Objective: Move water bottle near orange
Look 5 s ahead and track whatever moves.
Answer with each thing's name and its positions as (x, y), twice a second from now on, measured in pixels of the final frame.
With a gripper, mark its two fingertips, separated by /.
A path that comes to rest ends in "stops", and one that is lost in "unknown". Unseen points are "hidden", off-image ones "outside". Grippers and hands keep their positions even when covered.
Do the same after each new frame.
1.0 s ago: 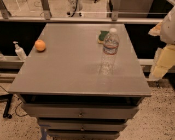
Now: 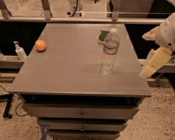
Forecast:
clear plastic water bottle: (109, 52) (109, 52) (108, 53) (105, 54) (101, 55) (101, 47) (101, 45) (93, 39) (81, 33) (70, 31) (60, 31)
white gripper with yellow fingers: (141, 76)/(143, 37) (126, 72)/(129, 37) (113, 68)/(117, 37) (103, 63)/(108, 39) (99, 56)/(103, 42) (99, 49)/(104, 36) (99, 47)/(104, 34) (91, 43)/(97, 31) (78, 37)/(84, 25) (67, 34)/(73, 24) (57, 33)/(63, 25)

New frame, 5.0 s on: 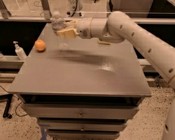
clear plastic water bottle: (60, 31) (53, 32) (51, 33) (50, 33) (50, 34) (50, 33) stops
white gripper with yellow fingers: (57, 33)/(63, 25) (50, 33)/(57, 26) (48, 34)/(54, 26) (47, 34)/(54, 26) (46, 35)/(53, 26) (47, 36)/(55, 26) (47, 41)/(59, 26) (52, 42)/(65, 23) (62, 40)/(76, 19) (78, 37)/(93, 12) (87, 37)/(104, 10)

